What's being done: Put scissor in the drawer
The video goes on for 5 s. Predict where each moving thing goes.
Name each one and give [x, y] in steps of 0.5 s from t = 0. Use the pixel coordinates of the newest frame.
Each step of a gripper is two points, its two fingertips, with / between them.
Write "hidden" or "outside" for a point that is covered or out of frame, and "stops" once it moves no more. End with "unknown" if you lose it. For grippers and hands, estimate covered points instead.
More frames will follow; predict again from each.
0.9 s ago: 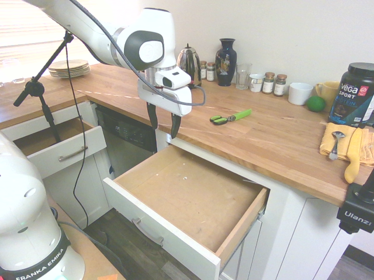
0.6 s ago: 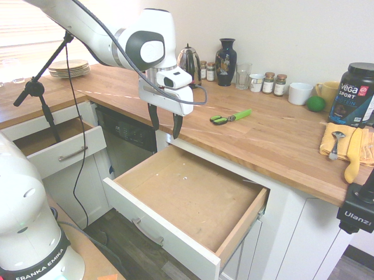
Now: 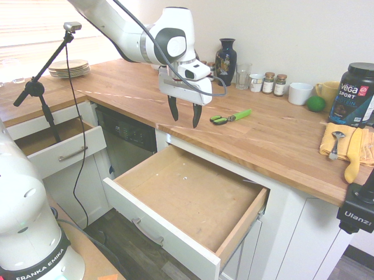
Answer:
green and black scissors: [230, 117] [230, 117] [230, 117] [230, 117] [230, 117] [230, 118] [229, 118] [225, 117] [218, 108] [212, 99] [207, 90]
gripper: [198, 124]/[181, 118] [218, 116]/[203, 110] [230, 115]/[216, 109] [238, 121]/[226, 115] [240, 123]/[227, 117] [238, 123]/[228, 117] [236, 122]/[228, 117] [231, 119]/[228, 118] [219, 103]/[217, 103] [217, 98]/[215, 97] [215, 88]/[213, 87]

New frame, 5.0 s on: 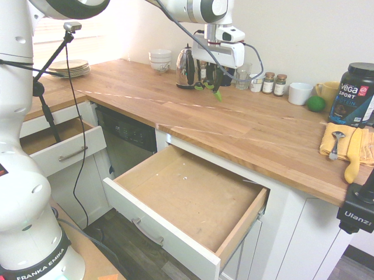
green and black scissors: [208, 89] [196, 100] [182, 112] [175, 122] [168, 130] [166, 146] [168, 163] [166, 173] [166, 185] [170, 196] [174, 203]
gripper: [216, 88]/[213, 87] [208, 97]/[205, 96] [189, 113]/[187, 112] [183, 121]/[180, 120] [177, 130]/[174, 129] [174, 146]/[171, 144] [175, 162]/[173, 160] [174, 171]/[172, 169] [173, 184]/[170, 183] [175, 194]/[173, 192] [179, 200]/[177, 199]

